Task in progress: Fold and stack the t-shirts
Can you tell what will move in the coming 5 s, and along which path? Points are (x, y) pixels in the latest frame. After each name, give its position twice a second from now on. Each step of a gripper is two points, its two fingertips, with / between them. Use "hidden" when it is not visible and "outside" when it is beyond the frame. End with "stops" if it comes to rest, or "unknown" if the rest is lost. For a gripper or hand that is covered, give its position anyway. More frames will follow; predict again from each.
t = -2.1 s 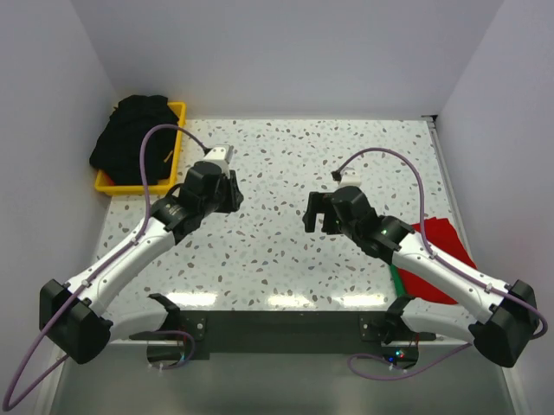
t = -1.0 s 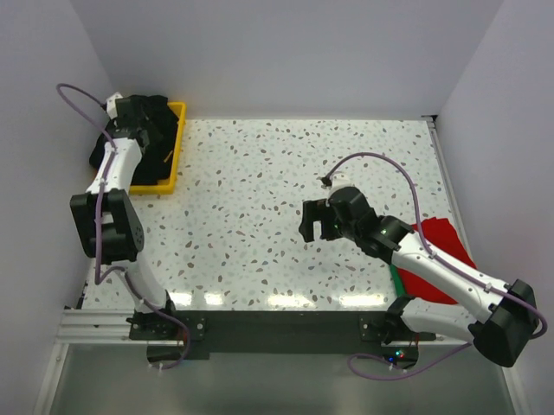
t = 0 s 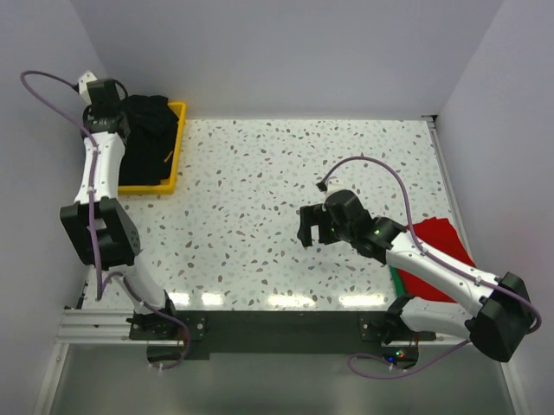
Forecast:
black t-shirt: (138, 137) (157, 126) (192, 121) (248, 155) (260, 170) (262, 171) (262, 172) (262, 172) (262, 172) (264, 173) (276, 175)
robot's left gripper: (127, 121)/(128, 121) (155, 67)/(156, 66) (222, 54)/(222, 54) (324, 129)/(325, 130) (351, 150)/(355, 151) (293, 144)/(306, 142) (221, 175)/(232, 170) (205, 193)/(216, 186) (186, 213)/(201, 200) (188, 205)/(201, 193) (194, 192)/(194, 192)
robot's right gripper: (299, 234)/(326, 228) (297, 229)/(324, 223) (297, 220)/(325, 214) (306, 217)/(335, 213) (324, 217)/(355, 218) (336, 206)/(364, 213) (331, 213)/(349, 219) (331, 212)/(339, 216) (337, 212)/(337, 212) (342, 206)/(342, 206) (348, 193)/(348, 193)

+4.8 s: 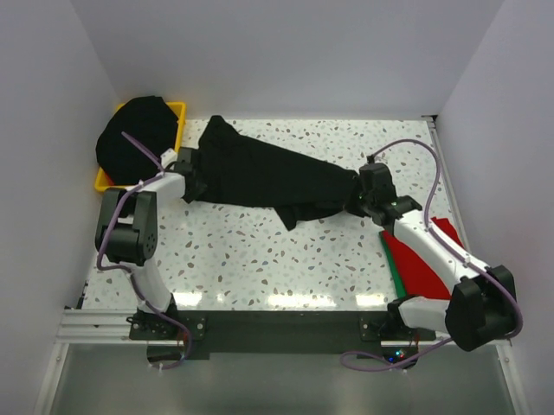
black t-shirt: (267, 174) (287, 176) (290, 171) (286, 155) (289, 122) (275, 144) (273, 162) (276, 170) (276, 170) (276, 171) (277, 182)
robot's left gripper: (193, 197)/(197, 193) (188, 164)/(188, 164) (171, 132)/(171, 132) (179, 87)/(179, 87) (171, 39)/(171, 39) (180, 123)/(180, 123) (189, 207)/(197, 197) (184, 238)/(194, 228) (181, 243)/(189, 233) (181, 235)/(181, 235) (173, 236)/(173, 236)
robot's right gripper: (344, 203)/(344, 203) (366, 166)/(366, 166) (401, 125)/(401, 125) (407, 68)/(407, 68) outside (391, 119)/(391, 119) (359, 224)/(359, 224) (360, 221)/(360, 221) (360, 221)/(360, 221) (363, 223)/(363, 223) (370, 237)/(370, 237)

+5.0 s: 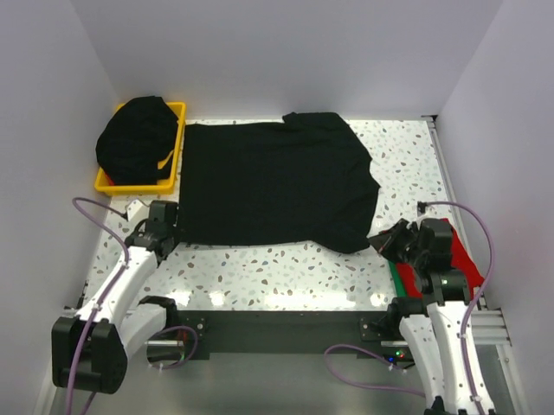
black t-shirt: (277, 183) (279, 188) (278, 178) (277, 174) stops
robot's left gripper: (173, 238)/(173, 238) (175, 234)/(175, 234) (187, 199)/(187, 199) (181, 196)/(181, 196) (176, 196)/(176, 196) (179, 194)/(179, 194) (180, 189)/(180, 189) (182, 187)/(184, 185) (185, 176)/(196, 166) (195, 195)/(204, 185) (199, 201)/(207, 191)
robot's right gripper: (370, 239)/(370, 239) (370, 238)/(370, 238) (362, 184)/(362, 184) (357, 163)/(357, 163) (357, 155)/(357, 155) (368, 161)/(368, 161) (371, 165)/(371, 165) (371, 163)/(371, 163) (362, 148)/(373, 159) (370, 193)/(380, 203) (366, 202)/(377, 212)

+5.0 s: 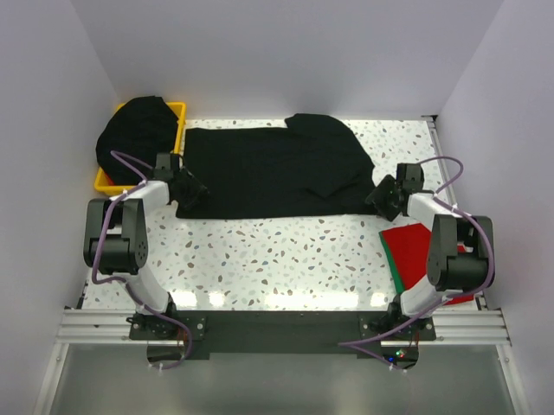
black t-shirt: (276, 170) (276, 170) (275, 181) (277, 198) stops
robot's left gripper: (199, 202)/(207, 192) (197, 204)/(204, 194) (187, 223)/(194, 212) (176, 240)/(186, 229) (183, 205)/(193, 196) (189, 208)/(200, 200) stops
robot's right gripper: (366, 202)/(377, 212) (373, 205)/(374, 206) (378, 214)/(378, 214) (373, 228)/(385, 237) (343, 215)/(358, 221) (321, 227)/(337, 234) (316, 222)/(331, 230) (309, 209)/(324, 216) (301, 208)/(316, 213) (312, 198)/(322, 200) (303, 203)/(313, 203)

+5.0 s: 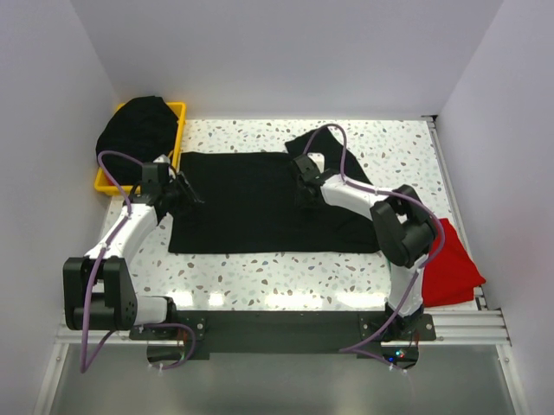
robot's left gripper: (191, 208)/(202, 200) (191, 209)/(202, 201) (191, 209)/(202, 201) (192, 211)/(202, 203) (193, 211)/(203, 202) (196, 178)/(207, 170) (190, 152)/(199, 145) (186, 154)/(194, 147) stops
robot's right gripper: (303, 203)/(313, 203) (305, 204)/(312, 204) (309, 204)/(309, 204) (303, 201)/(303, 201) (300, 206)/(303, 206) (303, 170)/(315, 171) (320, 134)/(334, 138) (325, 121)/(339, 128) (322, 123)/(331, 128) (327, 132)/(327, 132) (345, 134)/(345, 134)

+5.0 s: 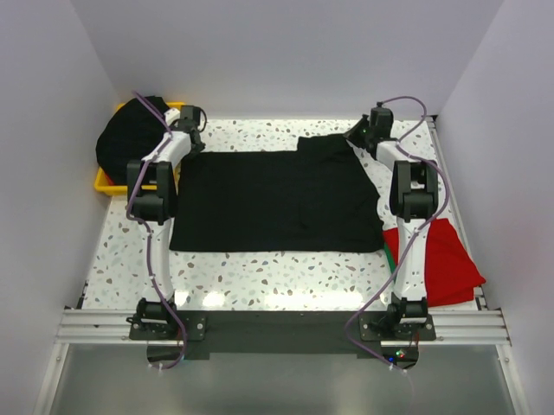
robot's left gripper: (190, 156)/(195, 151) (191, 151)/(198, 146) (190, 152)/(197, 147) (192, 151)/(198, 146) (192, 148)/(199, 143) (194, 148)/(201, 142) (198, 145)/(199, 145) (201, 142)/(201, 142) (196, 145)/(196, 145) (190, 167)/(190, 167) (187, 179)/(187, 179)
robot's right gripper: (346, 134)/(346, 134) (347, 134)/(347, 134) (353, 135)/(353, 135) (352, 136)/(352, 136) (352, 135)/(352, 135) (351, 135)/(351, 135) (351, 135)/(351, 135) (356, 116)/(356, 116) (358, 134)/(358, 134) (362, 163)/(362, 163) (365, 183)/(365, 183)

